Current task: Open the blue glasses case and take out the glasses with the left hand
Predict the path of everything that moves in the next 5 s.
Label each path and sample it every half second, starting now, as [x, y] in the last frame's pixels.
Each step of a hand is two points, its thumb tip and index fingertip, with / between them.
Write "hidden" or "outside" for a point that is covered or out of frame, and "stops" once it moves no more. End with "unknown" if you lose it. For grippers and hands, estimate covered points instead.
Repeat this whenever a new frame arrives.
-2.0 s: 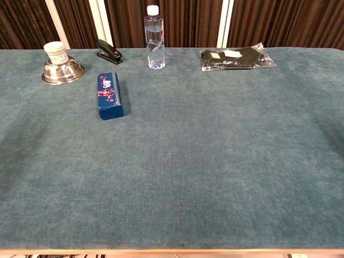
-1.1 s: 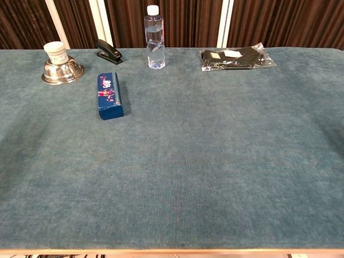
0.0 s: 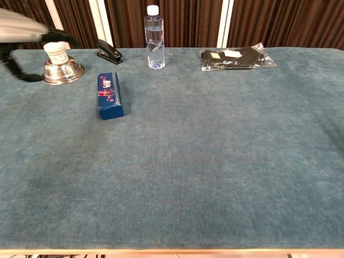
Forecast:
blue glasses case: [110, 96] [110, 96] [110, 96] [110, 96] [108, 98] [106, 99] [99, 105] [89, 115] [71, 128] stops
left robot hand: [42, 78]/[79, 45] [81, 84]/[115, 61] [97, 95]/[127, 76] [94, 97]/[123, 81] [85, 100]/[115, 85] [87, 100]/[117, 85] [75, 108]/[108, 93] [60, 118]/[98, 103] [31, 128]/[77, 114] [25, 130]/[72, 111] [40, 104]/[81, 57]

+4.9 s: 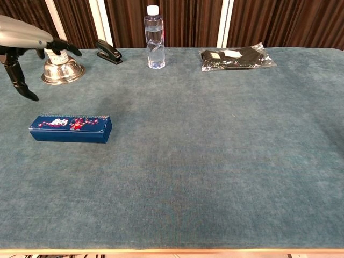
blue glasses case: [71, 128] [71, 128] [71, 128] [71, 128] [71, 128] [71, 128] [72, 128] [72, 126] [71, 124] [71, 121] [70, 117]
left robot hand: [38, 100]/[81, 55] [48, 118]/[80, 64] [55, 127]/[87, 76] [65, 127]/[94, 87] [66, 130]/[95, 90] [66, 130]/[94, 91] [67, 129]/[94, 91] [71, 125]/[94, 91] [71, 119]/[93, 87] [68, 104]/[88, 73] [58, 88]/[76, 54]

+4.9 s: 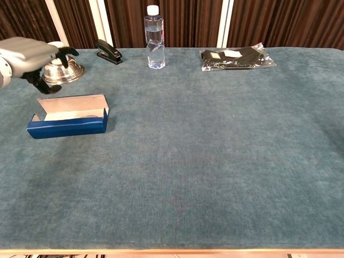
blue glasses case: [69, 117] [70, 116] [70, 117] [70, 117] [70, 117] [68, 122] [72, 130] [75, 138] [77, 141] stops
wire-frame glasses: [73, 124] [73, 124] [73, 124] [73, 124] [73, 124] [73, 127] [80, 130] [89, 133] [95, 134] stops
left robot hand: [61, 87]/[78, 54] [49, 92]/[68, 54] [24, 112]/[54, 68] [11, 135]/[46, 97] [9, 150]/[42, 118] [9, 158]/[42, 129] [31, 162]/[63, 136] [55, 164]/[86, 137] [75, 154]/[106, 125] [88, 145]/[119, 116] [96, 150]/[127, 123]

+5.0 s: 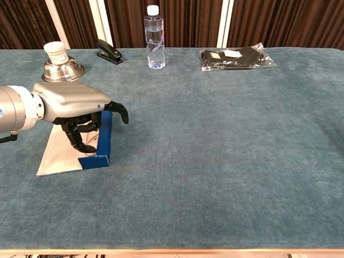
blue glasses case: [77, 141] [77, 141] [84, 144] [91, 142] [105, 137] [108, 130] [109, 127] stops
wire-frame glasses: [95, 134] [95, 134] [101, 133] [105, 129] [114, 124] [113, 117] [113, 114] stops
left robot hand: [96, 150]/[127, 123] [94, 153]/[124, 125] [113, 146]/[142, 119] [120, 132]/[141, 108] [133, 122]/[151, 99] [129, 110]/[142, 88] [117, 104]/[130, 82] [101, 100]/[115, 82] [105, 102]/[115, 89] [111, 105]/[118, 94] [114, 107]/[121, 97]

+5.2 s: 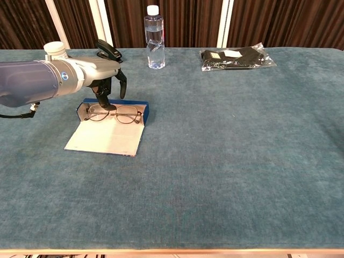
blue glasses case: [109, 127] [109, 127] [108, 127] [106, 126] [99, 117] [93, 113] [95, 106] [96, 104] [95, 99] [102, 101] [105, 102]
wire-frame glasses: [113, 114] [113, 114] [112, 114] [110, 112] [104, 101] [97, 98] [94, 100] [89, 130] stops
left robot hand: [116, 108]/[122, 98] [116, 107]/[121, 99] [115, 105]/[119, 99] [114, 104]/[117, 98] [106, 93]/[111, 86] [99, 89]/[105, 82] [100, 81]/[105, 73] [100, 79]/[105, 71] [98, 77]/[102, 69] [94, 80]/[103, 59] [89, 91]/[97, 69]

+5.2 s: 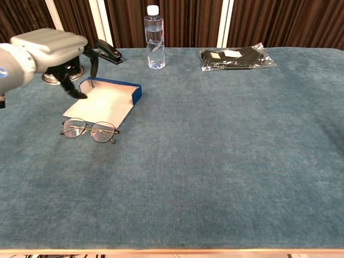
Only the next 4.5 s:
wire-frame glasses: [89, 131] [89, 131] [89, 131] [89, 131] [89, 131] [89, 130] [88, 130] [87, 129] [93, 121] [116, 114]
left robot hand: [87, 97]/[93, 77] [73, 116]/[79, 105] [80, 125]/[84, 115] [84, 127]/[87, 120] [86, 128]/[87, 122] [88, 127]/[89, 123] [89, 126]/[90, 123] [89, 125]/[89, 122] [93, 117]/[94, 114] [116, 110]/[117, 107]

